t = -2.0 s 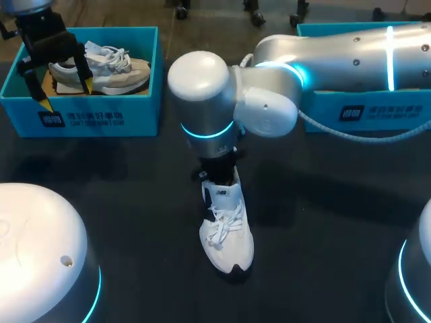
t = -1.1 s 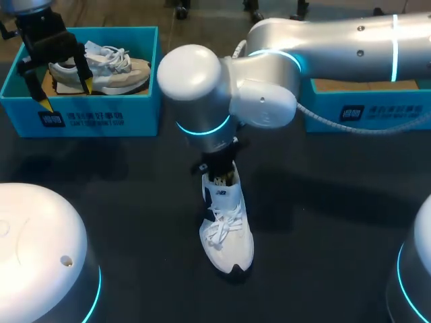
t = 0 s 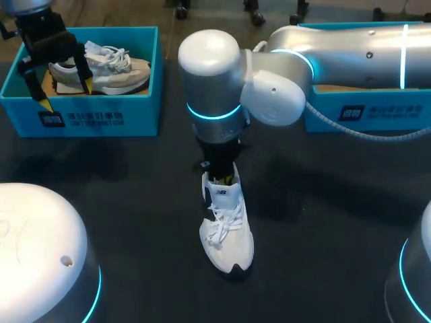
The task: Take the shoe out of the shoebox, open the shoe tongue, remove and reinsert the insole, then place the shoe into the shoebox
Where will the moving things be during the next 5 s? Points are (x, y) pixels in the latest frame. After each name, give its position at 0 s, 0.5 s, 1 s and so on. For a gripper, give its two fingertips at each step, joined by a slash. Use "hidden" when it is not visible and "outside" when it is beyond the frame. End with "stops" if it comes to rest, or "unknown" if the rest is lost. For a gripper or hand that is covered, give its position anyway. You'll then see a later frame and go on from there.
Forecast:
robot's right gripper: (224, 182)/(224, 182) (225, 187)/(225, 187) (228, 181)/(228, 181) (215, 188)/(233, 185) (201, 190)/(236, 184) (203, 196)/(239, 192) (201, 206)/(239, 204) (202, 215)/(242, 213) (214, 216)/(234, 214) (221, 200)/(233, 197) (224, 194)/(235, 192)

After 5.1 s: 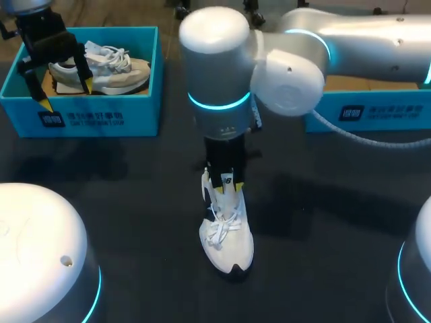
white sneaker with black patch: (227, 215) (227, 215) (227, 215) (227, 215) (227, 215) (227, 215) (230, 210) (238, 197) (247, 184) (264, 161) (298, 129)
robot's right gripper: (222, 191)/(233, 189) (220, 187)/(231, 184) (218, 166)/(236, 153) (216, 170)/(229, 140) (226, 166)/(220, 137) (224, 168)/(217, 141) (226, 171)/(222, 149) (221, 166)/(220, 157) (226, 149)/(226, 145) (250, 108)/(249, 105) (265, 102)/(264, 98)

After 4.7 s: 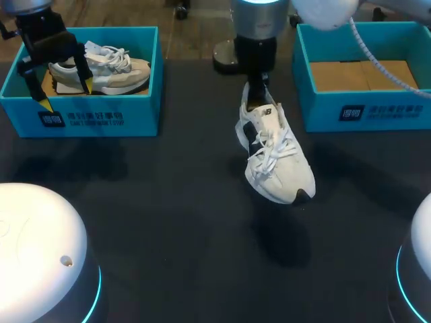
white sneaker with black patch: (273, 149) (315, 115) (357, 82) (383, 61) (414, 42) (414, 44) (401, 40) (390, 27) (382, 18) (382, 30) (381, 37)
robot's right gripper: (255, 105)/(254, 101) (285, 80)/(284, 76) (339, 31)/(337, 28) (351, 24)/(349, 20) (392, 3)/outside (412, 6)/(412, 3) (420, 10)/(422, 7) outside outside outside outside

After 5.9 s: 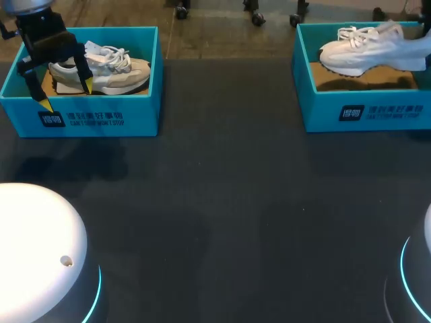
white sneaker with black patch: (378, 50) (377, 57) (376, 64) (375, 71) (374, 79) (373, 83) (373, 87) (372, 92) stops
robot's right gripper: outside (430, 57)/outside (429, 66)/outside (429, 70)/outside (426, 79)/(430, 78) (425, 87)/(430, 86) (422, 89)/(426, 89) (419, 96)/(424, 95) (417, 99)/(422, 99) (416, 101)/(421, 100) (412, 101)/(425, 100)

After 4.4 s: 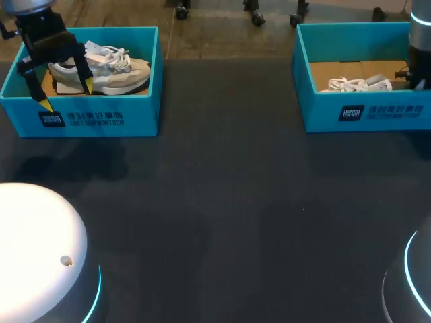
robot's left gripper: (86, 94)/(53, 110) (86, 94)/(53, 110) (86, 94)/(53, 110) (86, 94)/(53, 110) (86, 94)/(53, 110) (86, 94)/(53, 110) (71, 74)/(34, 86) (66, 67)/(30, 74) (54, 57)/(21, 57) (57, 51)/(25, 51) (65, 47)/(35, 46)
robot's right gripper: (416, 101)/(421, 100) (413, 102)/(422, 101) (404, 95)/outside (405, 79)/outside (408, 72)/outside (404, 81)/outside stops

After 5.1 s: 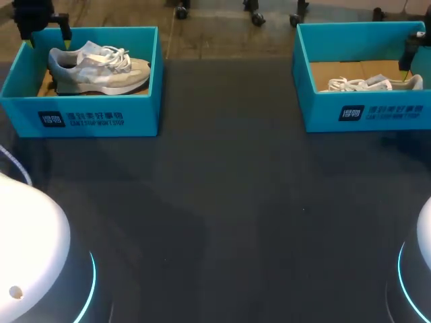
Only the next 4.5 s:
white and beige sneaker: (99, 71) (99, 71) (99, 71) (99, 71) (100, 71) (101, 71) (98, 68) (94, 56) (86, 36) (78, 24)
robot's left gripper: (65, 47)/(35, 47) (66, 51)/(36, 50) (64, 57)/(37, 56) (67, 67)/(40, 66) (71, 71)/(46, 71) (64, 73)/(52, 73) (56, 70)/(51, 69) (50, 61)/(45, 61) (40, 39)/(35, 39) (30, 26)/(24, 27)

